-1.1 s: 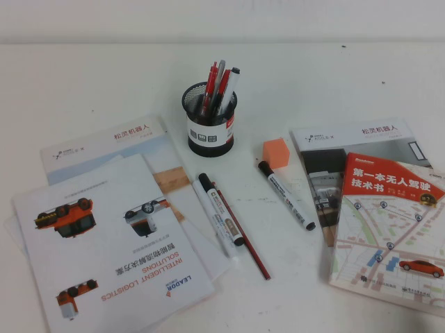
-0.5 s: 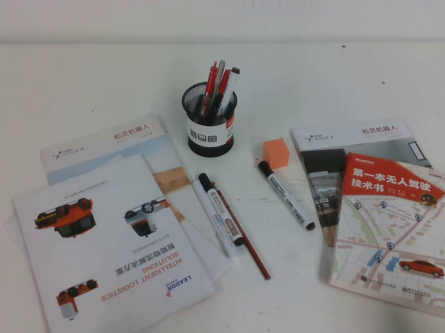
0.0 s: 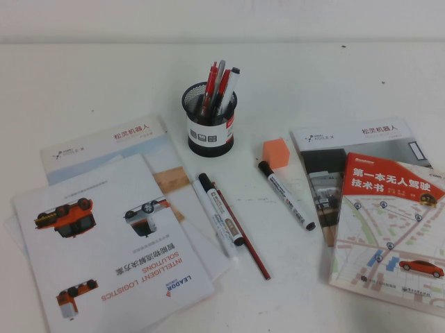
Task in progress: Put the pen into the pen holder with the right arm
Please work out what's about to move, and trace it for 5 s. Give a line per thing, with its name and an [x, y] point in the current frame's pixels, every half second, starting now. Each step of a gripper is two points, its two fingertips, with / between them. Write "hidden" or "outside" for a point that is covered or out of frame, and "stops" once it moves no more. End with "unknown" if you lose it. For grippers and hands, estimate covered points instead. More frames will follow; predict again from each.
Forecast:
white marker with black cap: [286, 196] [286, 196] [286, 196] [286, 196] [286, 196] [286, 196] [278, 179] [239, 96] [220, 42] [218, 71] [217, 99]
robot's right gripper: outside outside outside [337, 223]/[337, 223] [272, 185]/[286, 177] [274, 192]/[290, 181] [275, 198]/[287, 189] [230, 56]/[238, 53] [210, 22]/[218, 20] [201, 60]/[222, 53] [244, 48]/[246, 48]

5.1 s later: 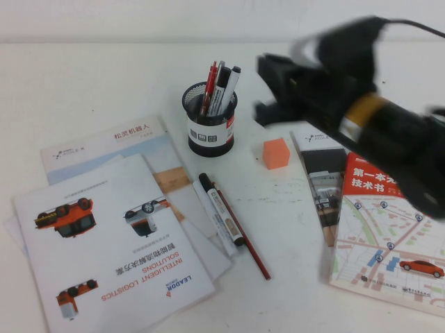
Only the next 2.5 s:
robot's right gripper: [263, 63]/[264, 62] [339, 119]/[340, 119] outside outside outside outside

